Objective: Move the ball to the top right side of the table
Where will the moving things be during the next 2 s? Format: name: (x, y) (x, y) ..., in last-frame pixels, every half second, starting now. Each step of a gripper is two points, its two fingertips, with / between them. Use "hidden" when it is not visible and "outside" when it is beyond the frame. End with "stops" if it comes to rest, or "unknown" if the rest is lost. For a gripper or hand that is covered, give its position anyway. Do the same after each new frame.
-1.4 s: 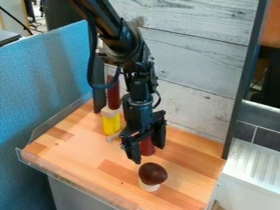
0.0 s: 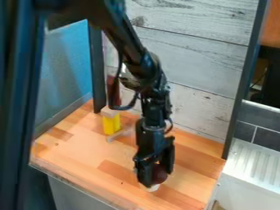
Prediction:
dark brown wooden egg-shaped ball: (153, 174) (154, 165) (155, 156) (172, 149) (189, 147)
black robot gripper: (148, 187)/(169, 173) (150, 180)/(169, 167) (151, 173)/(170, 160) (166, 167)/(185, 156) (184, 164)/(199, 152)

